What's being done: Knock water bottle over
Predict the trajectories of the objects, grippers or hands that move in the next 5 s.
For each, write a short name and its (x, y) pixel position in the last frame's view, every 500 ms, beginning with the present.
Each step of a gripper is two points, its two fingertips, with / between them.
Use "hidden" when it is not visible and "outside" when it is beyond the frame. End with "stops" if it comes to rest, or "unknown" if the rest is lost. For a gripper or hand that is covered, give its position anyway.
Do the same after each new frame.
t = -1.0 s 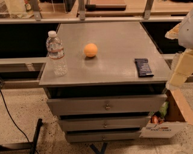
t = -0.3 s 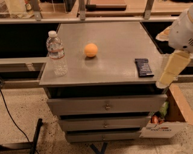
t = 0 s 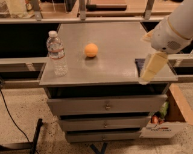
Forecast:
robot gripper with yellow fingers: (142, 82)/(142, 39) (124, 75)/(125, 36) (109, 71)/(110, 32) (91, 70)/(95, 33) (82, 69)/(88, 32) (78, 67)/(84, 32) (72, 66)/(79, 33) (65, 66)/(72, 34) (59, 66)/(64, 35) (54, 62)/(58, 38) (51, 57)/(55, 42)

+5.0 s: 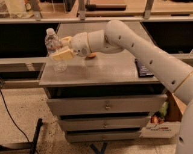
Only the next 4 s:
clear plastic water bottle: (56, 51) (56, 47) (57, 44) (60, 44) (66, 50) (72, 57) (74, 61) (75, 64) (74, 64)
robot gripper with yellow fingers: (51, 57)/(55, 42) (52, 54)/(55, 39) (55, 51)/(55, 36) (60, 51)/(58, 36) (66, 58)/(63, 42) (72, 65)/(68, 50) (74, 69)/(70, 55) (74, 72)/(71, 57) (74, 74)/(70, 57)

